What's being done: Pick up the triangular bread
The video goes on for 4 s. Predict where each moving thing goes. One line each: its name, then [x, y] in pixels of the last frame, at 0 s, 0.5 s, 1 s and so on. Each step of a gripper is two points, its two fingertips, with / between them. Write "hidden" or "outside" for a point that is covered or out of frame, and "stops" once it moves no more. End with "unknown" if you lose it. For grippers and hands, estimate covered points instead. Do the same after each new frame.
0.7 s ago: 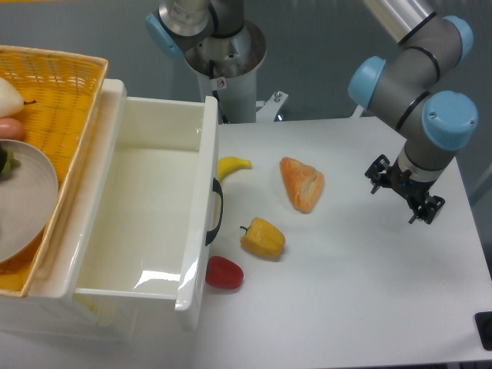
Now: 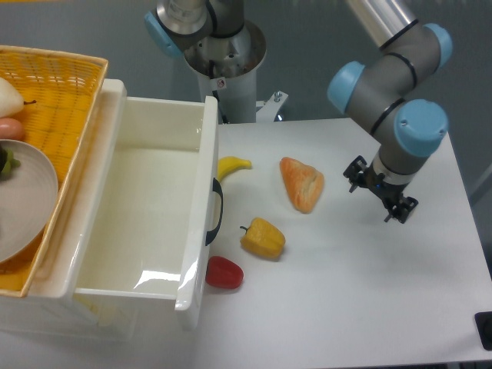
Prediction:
triangular bread: [302, 184] [302, 184] [302, 184] [302, 184] [302, 184] [303, 184] [305, 182] [329, 191] [357, 198]
black robot gripper: [351, 191]/[386, 221] [330, 183]/[364, 211] [308, 175]/[342, 201] [287, 167]/[320, 191] [284, 167]/[313, 190] [294, 173]/[310, 184] [303, 177]/[309, 181] [327, 184]/[333, 189] [355, 190]/[361, 195]

